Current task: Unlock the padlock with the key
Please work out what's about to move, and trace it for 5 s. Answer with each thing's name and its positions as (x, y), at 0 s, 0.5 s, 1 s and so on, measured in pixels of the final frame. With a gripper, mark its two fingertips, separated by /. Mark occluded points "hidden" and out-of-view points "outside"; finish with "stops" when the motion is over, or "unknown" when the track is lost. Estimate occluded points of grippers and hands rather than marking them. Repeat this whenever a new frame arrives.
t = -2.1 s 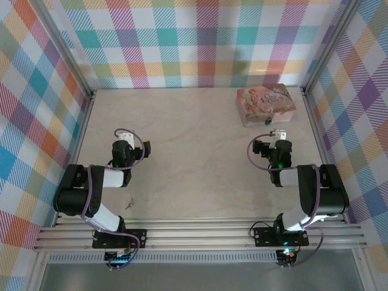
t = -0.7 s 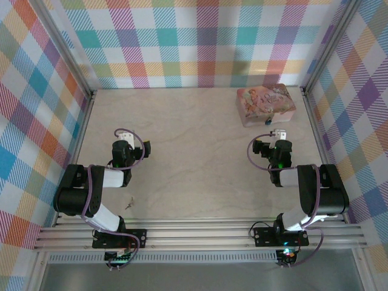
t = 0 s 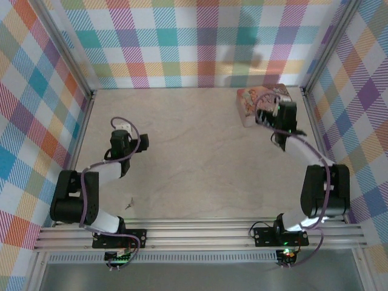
pink illustrated tin box: (266, 105) (265, 106) (253, 114) (208, 145) (195, 150) (187, 144) (185, 138) (185, 128) (184, 119) stops
small blue padlock: (268, 121) (267, 122) (254, 131) (201, 163) (192, 171) (190, 163) (189, 155) (188, 145) (187, 136) stops
robot's left gripper: (122, 138)/(142, 136) (155, 145)/(168, 140) (166, 152)/(180, 147) (159, 156)/(173, 147) (170, 146)/(179, 140) (161, 147)/(170, 141) (157, 140)/(167, 133) (161, 138)/(169, 131) (155, 122)/(168, 113) (119, 150)/(133, 141) (117, 196)/(128, 183)
robot's right gripper: (262, 113)/(281, 116) (241, 108)/(258, 109) (225, 119)/(240, 117) (186, 143)/(202, 138) (216, 149)/(232, 153) (199, 137)/(213, 142) (196, 123)/(212, 128) (197, 131)/(213, 136) (195, 112)/(211, 117) (208, 128)/(225, 131) (197, 165)/(215, 166)

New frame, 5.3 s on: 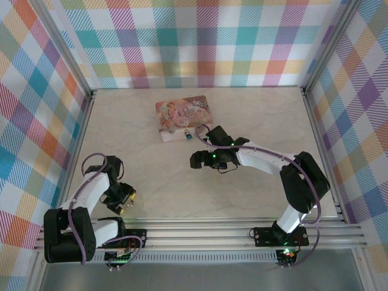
small metal keys on ring: (130, 204) (130, 204) (121, 206) (121, 206) (121, 206) (121, 206) (121, 206) hidden hidden (121, 206) (121, 206)
robot's left gripper: (122, 210)/(131, 199) (128, 207)/(131, 204) (129, 186)/(129, 186) (156, 148)/(156, 148) (188, 142)/(188, 142) (173, 152)/(173, 152) (117, 192)/(130, 185) (116, 206)/(124, 198) (121, 208)/(125, 204) (120, 205)/(124, 201) (122, 205)/(124, 202)
robot's right gripper: (193, 165)/(211, 165) (193, 165)/(210, 165) (195, 165)/(212, 165) (222, 141)/(238, 142) (210, 156)/(219, 148) (200, 158)/(210, 149) (191, 160)/(202, 155) (187, 159)/(198, 155) (188, 160)/(199, 156) (189, 161)/(200, 157) (190, 163)/(201, 158)

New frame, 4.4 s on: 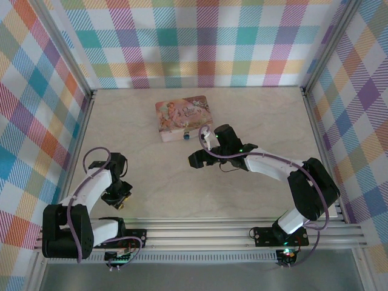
small metal keys on ring: (121, 206) (121, 206) (122, 206) (141, 185) (161, 165) (172, 154) (171, 157) (170, 158) (176, 152) (186, 147) (191, 152)
robot's left gripper: (120, 205)/(124, 201) (122, 204)/(124, 202) (123, 206)/(125, 203) (128, 190)/(128, 190) (161, 149)/(161, 149) (171, 152)/(171, 152) (170, 155)/(170, 155) (169, 155)/(170, 155) (165, 152)/(173, 147) (171, 138)/(180, 138) (186, 142)/(190, 146)
robot's right gripper: (188, 161)/(199, 157) (190, 162)/(201, 158) (190, 162)/(201, 158) (193, 161)/(205, 156) (199, 159)/(208, 153) (181, 172)/(190, 159) (166, 160)/(174, 145) (167, 155)/(171, 148) (172, 156)/(172, 156) (185, 152)/(185, 151) (192, 160)/(192, 160)

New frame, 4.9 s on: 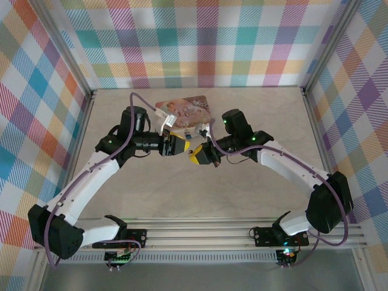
small metal keys on ring: (190, 152) (191, 152) (192, 152) (194, 145) (197, 139) (198, 139) (198, 139) (199, 137) (199, 137) (198, 139) (197, 140)
robot's left gripper: (184, 140)/(189, 144) (192, 151)/(194, 153) (194, 149)/(194, 149) (193, 140)/(193, 140) (197, 135)/(197, 135) (198, 135)/(198, 135) (197, 135)/(197, 135) (199, 140)/(199, 140) stops
robot's right gripper: (191, 159)/(191, 159) (193, 159)/(193, 159) (198, 161)/(200, 155) (205, 140)/(209, 140) (199, 138)/(203, 140) (199, 135)/(200, 136) (199, 135)/(203, 137) (199, 131)/(202, 134) (198, 131)/(200, 133) (199, 136)/(200, 136) (198, 137)/(200, 139)

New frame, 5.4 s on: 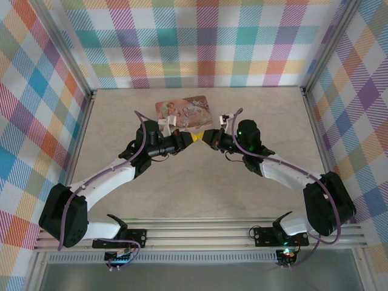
pink illustrated tin box: (184, 119) (184, 119) (184, 119) (184, 119) (184, 119) (184, 119) (184, 119) (184, 119) (187, 119) (194, 123) (208, 136)
small blue padlock: hidden hidden hidden hidden (187, 136) (187, 136) (188, 136) (186, 136) (188, 136) (195, 140) (207, 155)
small metal keys on ring: (197, 139) (196, 131) (198, 142) (196, 145) (197, 144) (196, 145) (193, 145) hidden hidden hidden hidden
robot's left gripper: (196, 138)/(196, 138) (191, 140)/(196, 140) (189, 131)/(192, 133) (193, 136)/(195, 140) (197, 143)/(198, 145) (198, 145)/(198, 145) (187, 144)/(187, 144) (154, 139)/(154, 139) (157, 129)/(157, 129) (165, 132)/(165, 132) (176, 145)/(176, 145)
robot's right gripper: (198, 136)/(198, 136) (197, 129)/(197, 129) (201, 140)/(201, 140) (201, 139)/(201, 139) (200, 139)/(200, 139) (200, 137)/(202, 132) (204, 124)/(212, 120) (197, 116)/(208, 117) (202, 116)/(213, 116) (212, 128)/(221, 129) (224, 145)/(236, 146)

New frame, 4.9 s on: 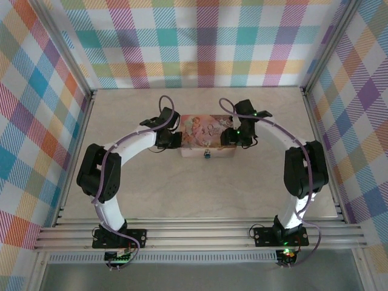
small metal keys on ring: hidden hidden (176, 167) (180, 169) (179, 171) (181, 169) (182, 167) (184, 164) (192, 162) (199, 160) (203, 158)
robot's left gripper: (176, 144)/(176, 144) (174, 148)/(174, 148) (174, 164)/(174, 164) (178, 167)/(178, 167) (177, 169)/(177, 169) (178, 170)/(178, 170) (176, 171)/(176, 171) (183, 162)/(183, 162) (193, 165)/(193, 165) (198, 160)/(198, 160) (202, 157)/(202, 157)
robot's right gripper: (223, 143)/(235, 143) (232, 150)/(243, 151) (208, 164)/(218, 164) (203, 157)/(214, 158) (201, 153)/(210, 154) (208, 153)/(212, 153) (204, 153)/(208, 152) (203, 150)/(207, 150) (205, 146)/(208, 147) stops

